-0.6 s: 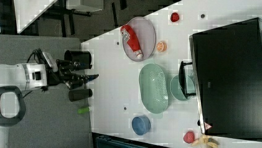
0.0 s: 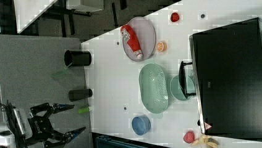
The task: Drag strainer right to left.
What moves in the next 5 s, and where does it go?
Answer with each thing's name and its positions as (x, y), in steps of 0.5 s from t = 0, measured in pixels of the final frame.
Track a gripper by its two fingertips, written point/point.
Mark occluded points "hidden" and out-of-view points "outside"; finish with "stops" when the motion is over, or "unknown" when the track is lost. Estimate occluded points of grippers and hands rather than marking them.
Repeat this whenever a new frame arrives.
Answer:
green oval strainer: (154, 88) (154, 88) (154, 88) (153, 88) (153, 87) (152, 87) (143, 88) (135, 90) (127, 90) (120, 88) (112, 89)
black robot gripper: (75, 106)/(86, 128) (103, 96)/(112, 116) (132, 86)/(138, 104) (150, 80)/(153, 96) (150, 80)/(153, 96) (150, 81)/(152, 96) (142, 82)/(144, 97) (134, 83)/(136, 97) (126, 82)/(128, 97) (118, 80)/(120, 95) (111, 82)/(113, 96)

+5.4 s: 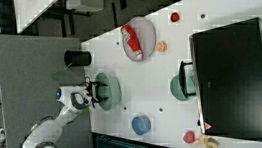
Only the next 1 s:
black robot gripper: (108, 85)/(109, 98) (95, 82)/(96, 96) (82, 79)/(83, 95)

